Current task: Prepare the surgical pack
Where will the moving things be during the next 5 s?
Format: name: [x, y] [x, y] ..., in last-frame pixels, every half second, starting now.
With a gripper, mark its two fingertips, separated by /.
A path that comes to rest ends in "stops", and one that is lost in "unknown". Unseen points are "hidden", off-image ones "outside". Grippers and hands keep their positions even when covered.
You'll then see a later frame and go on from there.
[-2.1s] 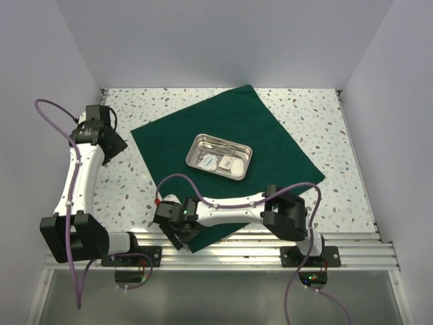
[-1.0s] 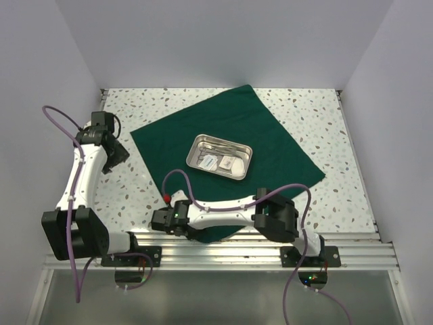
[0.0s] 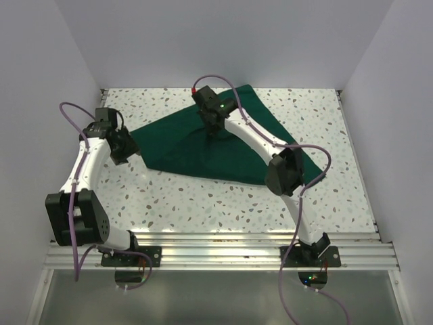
robot's left gripper: [128, 160]/[138, 154] [130, 164]/[140, 157] [131, 164]/[141, 157] [132, 163]/[142, 157] [143, 146]/[149, 143] [154, 140]/[154, 140] [154, 147]/[155, 147] [153, 155]/[155, 154] [156, 164]/[158, 163] [140, 166]/[147, 162] [133, 157]/[141, 152]
robot's right gripper: [216, 129]/[216, 129] [223, 127]/[223, 127] [230, 129]/[231, 128] [225, 128]/[238, 123] [231, 123]/[246, 123] [277, 128]/[280, 129] [269, 142]/[271, 143] [265, 148]/[266, 149] [221, 128]/[222, 128] [190, 157]/[191, 157] [180, 167]/[182, 167]

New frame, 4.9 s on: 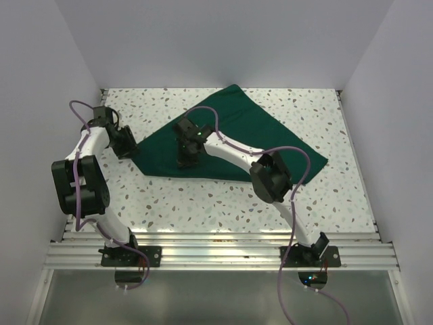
green surgical drape: [230, 142] [230, 142] [230, 142] [230, 142] [230, 142] [231, 141] [237, 141] [242, 141] stops
robot's left gripper: [133, 156]/[141, 152] [138, 152]/[144, 149] [132, 151]/[143, 144] [122, 159]/[133, 151] [129, 156]/[134, 152] [136, 149]/[136, 149] [169, 128]/[169, 128] [204, 118]/[204, 118] [235, 131]/[235, 131] [241, 144]/[241, 144] [232, 144]/[242, 142]
robot's right gripper: [179, 167]/[180, 167] [181, 171]/[182, 171] [182, 169]/[183, 169] [177, 146]/[179, 146] [225, 139]/[227, 139] [246, 139]/[249, 139] [274, 157]/[276, 157] [272, 161]/[274, 161] [270, 160]/[272, 161] stops

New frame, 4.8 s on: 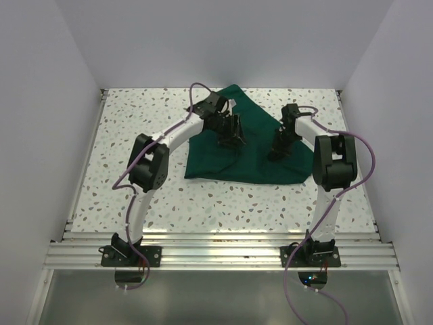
green surgical drape: [244, 142] [244, 142] [244, 142] [244, 142] [244, 142] [244, 142] [243, 141] [241, 141] [229, 138] [224, 137] [222, 137]
robot's left gripper: [236, 146]/[246, 143] [220, 136]/[229, 134] [222, 141]/[229, 140] [222, 144]/[228, 143] [221, 144]/[228, 143] [218, 149]/[224, 149] [214, 147]/[220, 147] [199, 138]/[205, 137] [178, 144]/[184, 142] [181, 151]/[186, 149] [184, 152]/[189, 150]
robot's right gripper: [269, 160]/[271, 160] [272, 149]/[277, 151] [263, 175]/[264, 175] [261, 178]/[261, 178] [289, 155]/[301, 161] [309, 166]/[324, 176] [316, 162]/[322, 166] [307, 155]/[307, 155] [253, 122]/[253, 122] [212, 128]/[212, 128] [203, 140]/[203, 140]

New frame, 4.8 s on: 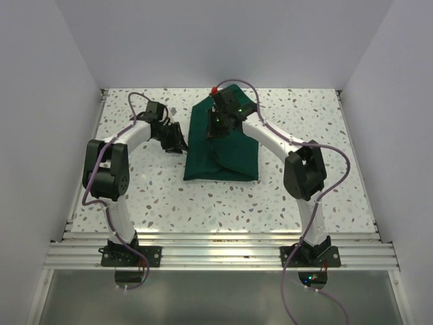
robot's left gripper: [183, 152]/[188, 150] [185, 152]/[191, 150] [184, 153]/[190, 151] [179, 140]/[185, 138] [203, 144]/[205, 143] [202, 156]/[204, 155] [201, 157]/[202, 156] [200, 157]/[202, 156] [200, 117]/[203, 116] [203, 128]/[204, 127] [200, 120]/[202, 117]
robot's right gripper: [206, 138]/[206, 138] [198, 146]/[198, 146] [197, 150]/[197, 150] [189, 156]/[197, 156] [213, 150]/[213, 150] [209, 174]/[209, 174] [227, 168]/[227, 168] [240, 174]/[240, 174] [234, 127]/[234, 127] [242, 133]/[242, 133] [240, 120]/[240, 120]

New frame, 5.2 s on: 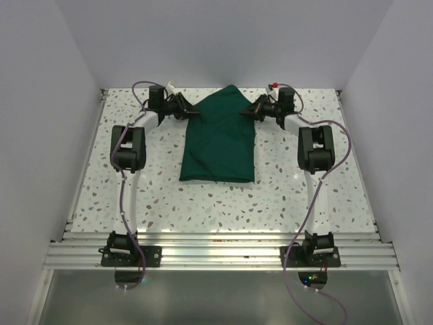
robot's left gripper: [198, 114]/[200, 112] [196, 114]/[197, 111] [191, 106]/[193, 102] [194, 118]/[195, 116] [195, 132]/[195, 132] [193, 129]/[195, 127] [193, 139]/[194, 137] [187, 120]/[191, 116] [184, 114]/[189, 110] [190, 111]/[195, 107] [195, 108]/[195, 108]
robot's right gripper: [239, 114]/[239, 114] [240, 114]/[240, 114] [242, 105]/[242, 106] [247, 122]/[248, 122] [246, 137]/[246, 137] [247, 130]/[247, 130] [246, 141]/[246, 141] [247, 115]/[251, 118] [247, 111]/[255, 117] [244, 107]/[251, 112] [244, 110]/[244, 110]

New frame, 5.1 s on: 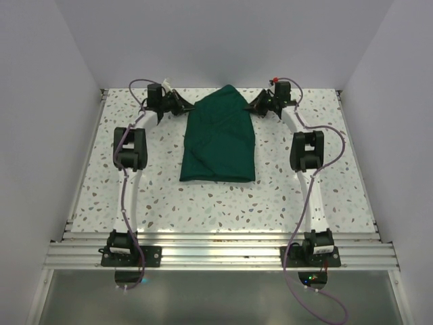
green surgical drape: [219, 137] [219, 143] [218, 150] [217, 160] [217, 167] [217, 168] [217, 168] [217, 166] [217, 168] [217, 170] [218, 174]
robot's left gripper: [195, 107]/[195, 107] [191, 105]/[191, 105] [187, 124]/[187, 124] [185, 145]/[185, 145] [185, 159]/[185, 159] [185, 160]/[185, 160] [185, 160]/[185, 160] [185, 161]/[185, 161] [180, 159]/[185, 157] [164, 162]/[170, 159] [162, 166]/[168, 163]
robot's right gripper: [243, 110]/[243, 110] [244, 104]/[244, 104] [249, 127]/[249, 127] [249, 146]/[249, 146] [246, 166]/[248, 167] [232, 130]/[245, 134] [216, 144]/[225, 149] [212, 141]/[215, 144] [215, 144]/[216, 145] [218, 179]/[219, 180] [219, 193]/[220, 193]

